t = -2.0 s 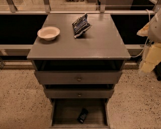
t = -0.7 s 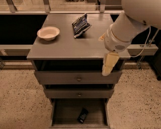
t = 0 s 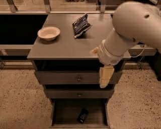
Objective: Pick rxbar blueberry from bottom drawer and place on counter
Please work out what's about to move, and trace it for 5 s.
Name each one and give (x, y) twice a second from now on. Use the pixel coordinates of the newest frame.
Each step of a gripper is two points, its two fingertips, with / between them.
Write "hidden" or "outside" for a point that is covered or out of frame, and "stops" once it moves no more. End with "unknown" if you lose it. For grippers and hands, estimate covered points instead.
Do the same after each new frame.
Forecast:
robot gripper: (90, 52)/(102, 87) (97, 54)/(106, 92) (88, 62)/(101, 98) (82, 73)/(102, 103) (81, 76)/(104, 103) (82, 83)/(102, 110) (86, 89)/(103, 115) (85, 91)/(106, 113) (84, 92)/(106, 110) (81, 95)/(104, 110) (75, 102)/(96, 113)

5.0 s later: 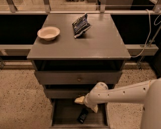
robot gripper: (75, 102)/(96, 113) (74, 104)/(96, 114) (73, 106)/(94, 114) (74, 106)/(93, 115) (75, 107)/(93, 117) (73, 108)/(91, 117) (72, 109)/(89, 117) (72, 112)/(89, 119) (72, 113)/(89, 120) (74, 113)/(89, 120) (77, 115)/(88, 120)

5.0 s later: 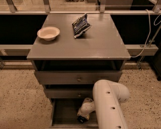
dark blue rxbar blueberry: (83, 116) (74, 113) (72, 112) stops
robot gripper: (77, 115)/(88, 120) (78, 116)/(83, 118) (78, 116)/(81, 118) (77, 116)/(79, 118) (76, 116)/(78, 117) (76, 114)/(80, 120) (75, 106)/(86, 124) (76, 106)/(84, 122) (78, 109)/(80, 116) (77, 109)/(78, 115) (77, 110)/(77, 116)

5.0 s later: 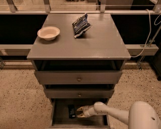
robot gripper: (77, 110)/(77, 116) (79, 105)/(78, 122) (78, 103)/(77, 124) (77, 101)/(75, 122) (75, 101)/(73, 121) (74, 102)/(72, 122) (74, 102)/(71, 122) (73, 103)/(71, 122) (72, 104)/(70, 120) (71, 104)/(69, 119) (71, 104)/(68, 118)

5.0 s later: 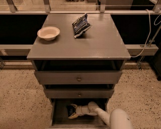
dark blue rxbar blueberry: (71, 112) (70, 114) (68, 117) (69, 115) (69, 114) (69, 114) (68, 112) (67, 107) (67, 106) (70, 95) (73, 81)
robot gripper: (71, 104)/(68, 118) (69, 108)/(68, 115) (67, 111)/(67, 113) (67, 110)/(67, 112) (67, 110)/(67, 112) (67, 110)/(67, 112) (66, 109)/(66, 110) (66, 105)/(66, 107) (65, 104)/(66, 105) (68, 92)/(68, 94) (71, 77)/(72, 79)

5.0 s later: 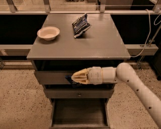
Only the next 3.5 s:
dark blue rxbar blueberry: (73, 81) (76, 68) (78, 54) (83, 48) (87, 42) (90, 38) (89, 40) (91, 46)
robot gripper: (71, 77)/(72, 79) (73, 62)/(73, 64) (75, 47)/(75, 49) (79, 40)/(80, 42) (84, 33)/(84, 35) (87, 28)/(87, 31) (86, 27)/(86, 33) (85, 18)/(88, 41)

